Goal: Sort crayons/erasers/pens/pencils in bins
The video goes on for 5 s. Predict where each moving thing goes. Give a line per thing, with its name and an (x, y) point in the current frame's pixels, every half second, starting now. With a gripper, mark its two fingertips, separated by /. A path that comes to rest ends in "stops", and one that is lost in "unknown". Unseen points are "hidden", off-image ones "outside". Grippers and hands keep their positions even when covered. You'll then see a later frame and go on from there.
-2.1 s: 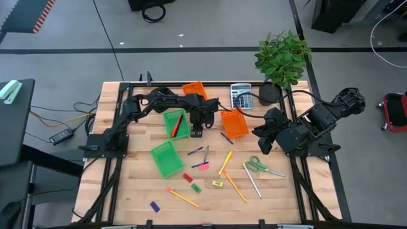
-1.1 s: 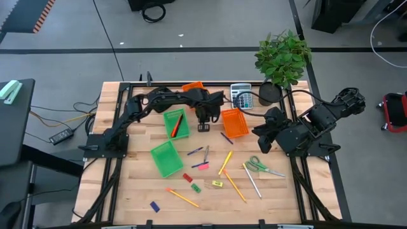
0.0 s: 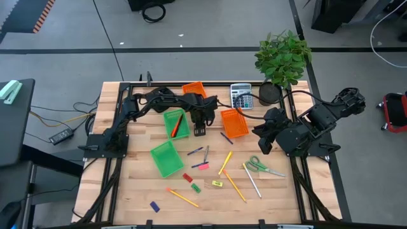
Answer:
white pen: (209, 127) (209, 127) hidden hidden (187, 111) hidden hidden hidden (177, 127) stops
robot's left gripper: (201, 126)/(201, 129) (203, 127)/(203, 128) (207, 122)/(207, 123) (191, 120)/(191, 121) (182, 115)/(183, 116) (176, 125)/(177, 125) (174, 128)/(178, 129) (184, 125)/(191, 127) (200, 107)/(205, 111) (189, 88)/(194, 93) (185, 88)/(189, 95)
robot's right gripper: (252, 131)/(254, 129) (253, 131)/(254, 129) (253, 131)/(255, 129) (253, 131)/(255, 129) (254, 124)/(255, 122) (254, 124)/(256, 121) (254, 124)/(256, 121) (244, 128)/(247, 123) (233, 129)/(233, 128) (235, 119)/(236, 119) (254, 126)/(256, 125)

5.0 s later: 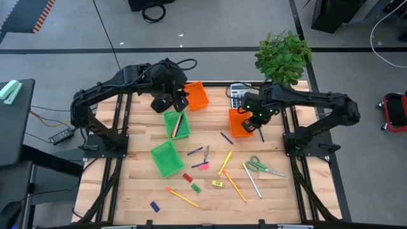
blue-gray crayon: (261, 135) (261, 135) (261, 135) (261, 135) (261, 135) (260, 134) (259, 134) hidden hidden (236, 128) (235, 128)
robot's left gripper: (185, 88)/(189, 95) (184, 90)/(187, 97) (181, 90)/(184, 97) (181, 90)/(185, 96) (179, 91)/(183, 97) (179, 91)/(183, 97) (179, 91)/(183, 97) (181, 90)/(185, 96) (182, 90)/(185, 96) (184, 86)/(187, 93) (181, 81)/(184, 87)
robot's right gripper: (254, 126)/(256, 125) (261, 136)/(265, 134) (261, 138)/(265, 137) (262, 138)/(265, 137) (263, 138)/(264, 137) (262, 137)/(263, 137) (259, 134)/(260, 134) (247, 124)/(248, 123) (243, 125)/(246, 125) (229, 126)/(232, 124) (222, 128)/(225, 126)

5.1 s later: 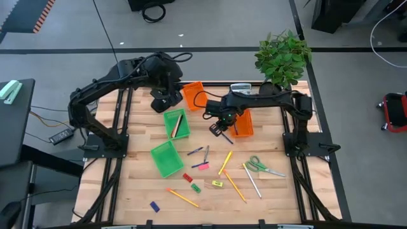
robot's left gripper: (180, 81)/(184, 87) (176, 78)/(179, 85) (174, 76)/(178, 82) (175, 76)/(179, 82) (176, 78)/(179, 85) (182, 77)/(184, 85) (183, 78)/(185, 85) (183, 79)/(185, 86) (183, 79)/(185, 86) (187, 84)/(190, 90) (188, 106)/(190, 112)
robot's right gripper: (224, 129)/(226, 126) (225, 127)/(228, 125) (225, 128)/(228, 125) (223, 128)/(226, 125) (214, 126)/(216, 123) (224, 127)/(226, 124) (225, 131)/(227, 127) (225, 132)/(228, 128) (215, 126)/(218, 123) (206, 124)/(209, 121) (220, 155)/(224, 153)

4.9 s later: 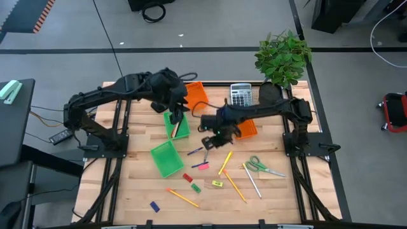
robot's left gripper: (188, 104)/(190, 110) (189, 109)/(192, 113) (193, 114)/(197, 118) (216, 135)/(219, 140) (227, 147)/(228, 150) (227, 152)/(229, 155) (227, 155)/(230, 161) (227, 156)/(229, 165) (224, 154)/(227, 161) (221, 153)/(223, 161) (221, 154)/(222, 160)
robot's right gripper: (217, 149)/(221, 147) (233, 169)/(237, 166) (234, 171)/(239, 169) (248, 142)/(252, 140) (250, 132)/(255, 129) (252, 135)/(256, 133) (254, 132)/(258, 130) stops

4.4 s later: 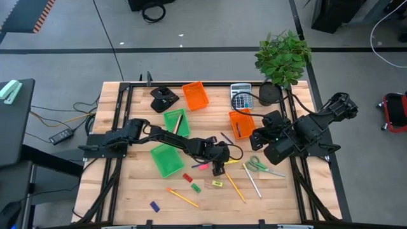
yellow pen: (226, 163) (226, 163) (226, 163) (226, 163) (226, 163) (226, 163) (226, 160) (227, 158) (226, 156) (223, 153) (220, 151)
robot's left gripper: (222, 153)/(224, 161) (221, 153)/(222, 160) (221, 152)/(221, 156) (221, 151)/(221, 151) (235, 156)/(235, 158) (231, 157)/(231, 163) (231, 155)/(231, 163) (229, 155)/(229, 161) (227, 155)/(227, 158) (224, 152)/(224, 154) (226, 149)/(226, 151)

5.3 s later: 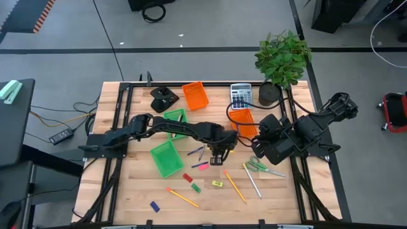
yellow pen: (220, 149) (214, 145) (208, 141) (205, 139) (205, 139) (205, 139) (205, 139) (205, 139) (205, 139) (206, 141) (207, 144)
robot's left gripper: (222, 149)/(222, 151) (222, 137)/(222, 138) (217, 129)/(217, 129) (218, 123)/(218, 123) (215, 131)/(214, 133) (210, 138)/(209, 139) (212, 137)/(211, 140) (215, 139)/(214, 145) (212, 137)/(211, 142) (210, 132)/(210, 137) (208, 134)/(208, 140)
robot's right gripper: (256, 137)/(260, 134) (256, 128)/(260, 126) (260, 123)/(264, 121) (260, 122)/(264, 119) (259, 115)/(263, 113) (258, 118)/(262, 115) (254, 120)/(259, 118) (253, 125)/(258, 123) (249, 138)/(253, 135) (247, 145)/(250, 143) (250, 153)/(253, 150)

